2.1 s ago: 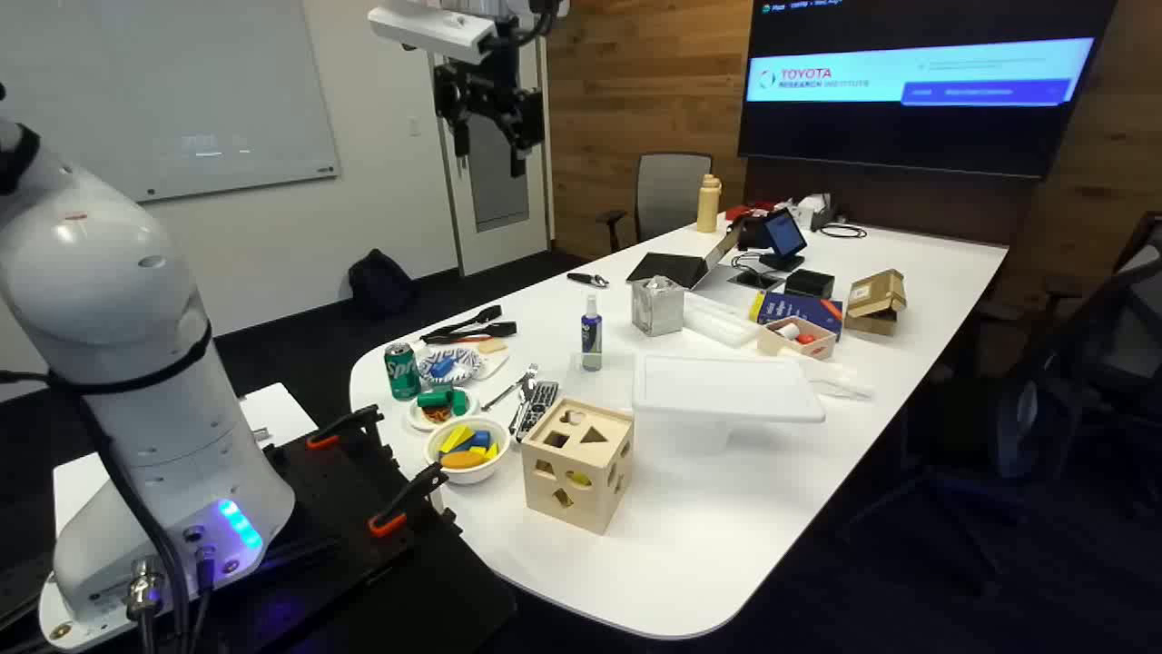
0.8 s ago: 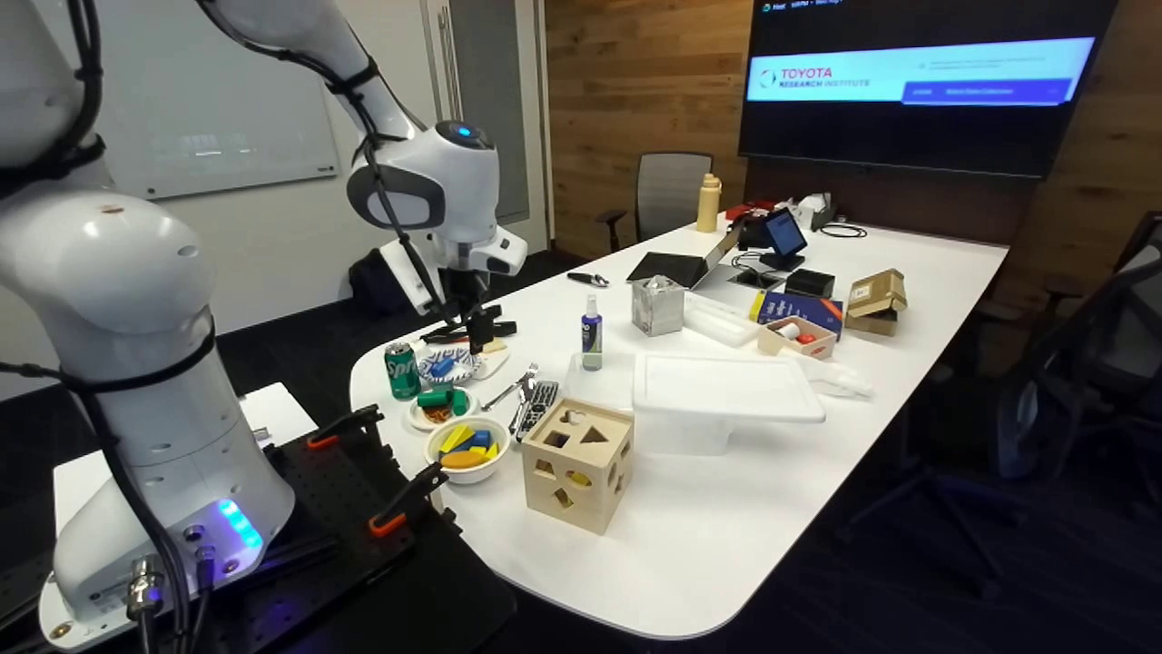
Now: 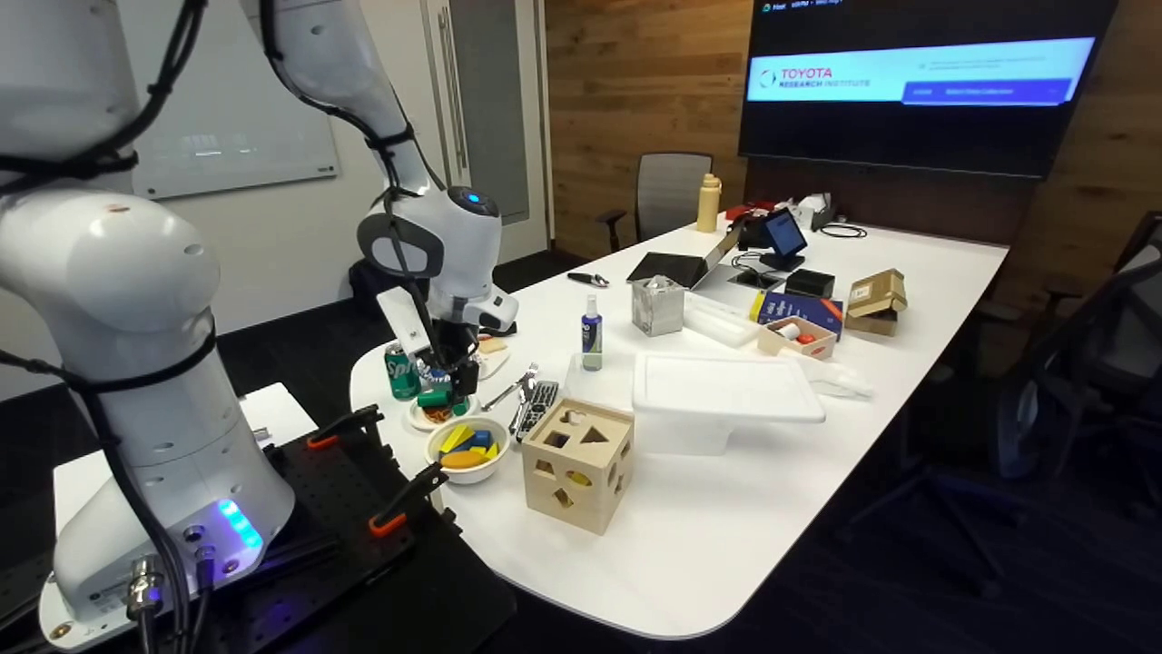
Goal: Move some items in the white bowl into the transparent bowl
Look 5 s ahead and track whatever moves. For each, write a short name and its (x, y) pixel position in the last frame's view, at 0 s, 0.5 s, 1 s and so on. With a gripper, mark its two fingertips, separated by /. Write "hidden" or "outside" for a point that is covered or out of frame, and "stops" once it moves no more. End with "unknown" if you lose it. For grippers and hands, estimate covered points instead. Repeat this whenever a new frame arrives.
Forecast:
yellow rectangular block: (456, 438) (456, 438) (456, 438) (455, 439) (454, 441) (458, 445) (461, 447) (461, 442) (464, 428) (503, 383) (561, 345)
gripper: (458, 402)/(437, 369) (474, 414)/(446, 386) (479, 416)/(451, 387) (468, 436)/(443, 406) (474, 447)/(449, 416) (473, 454)/(451, 427) (470, 447)/(461, 438) (472, 445)/(464, 437) (471, 434)/(463, 425) (505, 386)/(496, 379) (580, 329)/(570, 324)

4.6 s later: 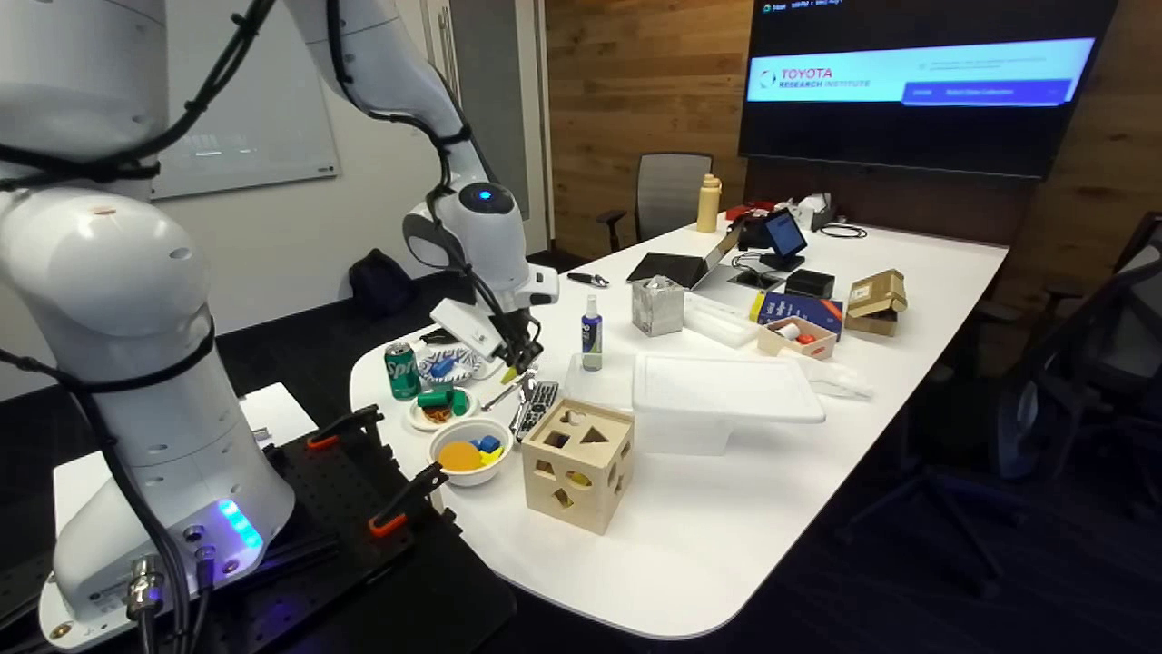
yellow rectangular block: (510, 374) (574, 338) (616, 390) (621, 398) stops
gripper: (521, 373)/(512, 367) (590, 326)/(580, 321) (619, 341)/(599, 331) (597, 360)/(565, 340) (520, 384)/(496, 358) (479, 405)/(464, 374) (457, 424)/(453, 394) (448, 432)/(453, 407) (458, 447)/(467, 426) (449, 456)/(462, 439) (450, 458)/(465, 446)

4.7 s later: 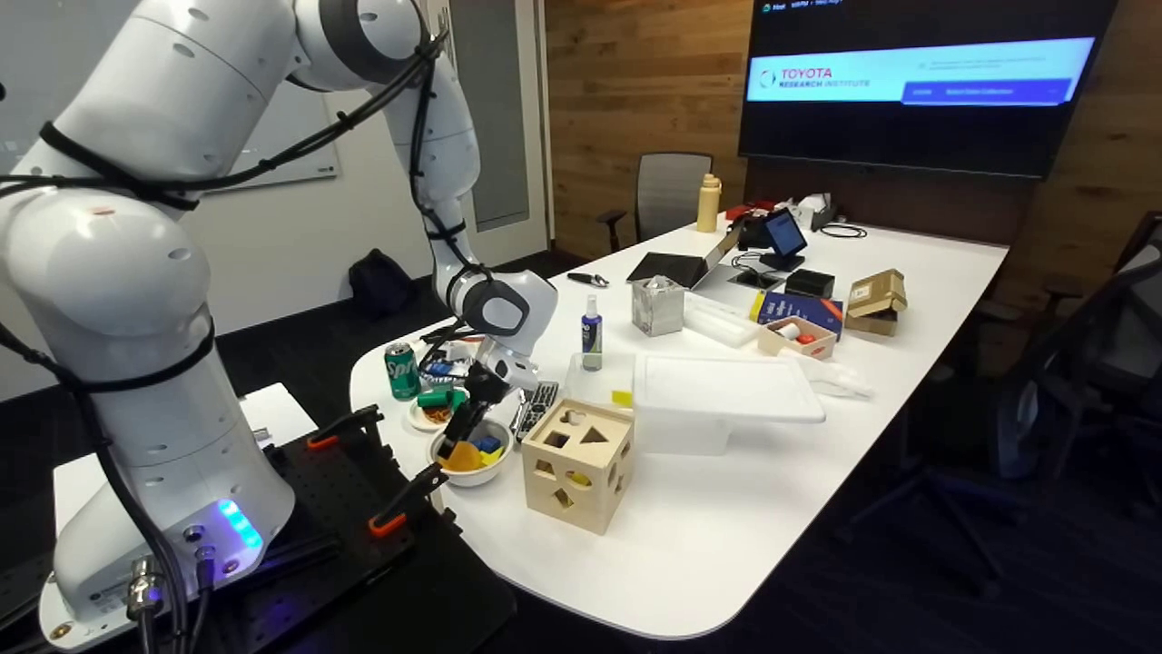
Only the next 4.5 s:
orange disc: (461, 456) (468, 462) (475, 467) (481, 473) (477, 476) (483, 472) (509, 437) (544, 403) (578, 369) (601, 347)
white bowl: (470, 452) (477, 458) (484, 464) stops
blue block: (488, 443) (496, 449) (504, 454) (512, 460) (506, 463) (501, 464) stops
long blue block: (472, 449) hidden hidden hidden hidden hidden (474, 474) stops
yellow block: (490, 456) (498, 462) (505, 468) stops
gripper: (445, 457)/(460, 442) (455, 461)/(470, 450) (471, 467)/(482, 455) (478, 471)/(489, 460) (478, 481)/(485, 474) (490, 479)/(493, 476) (517, 431)/(518, 427) (562, 359)/(560, 356) (596, 347)/(591, 343) (602, 353)/(586, 338)

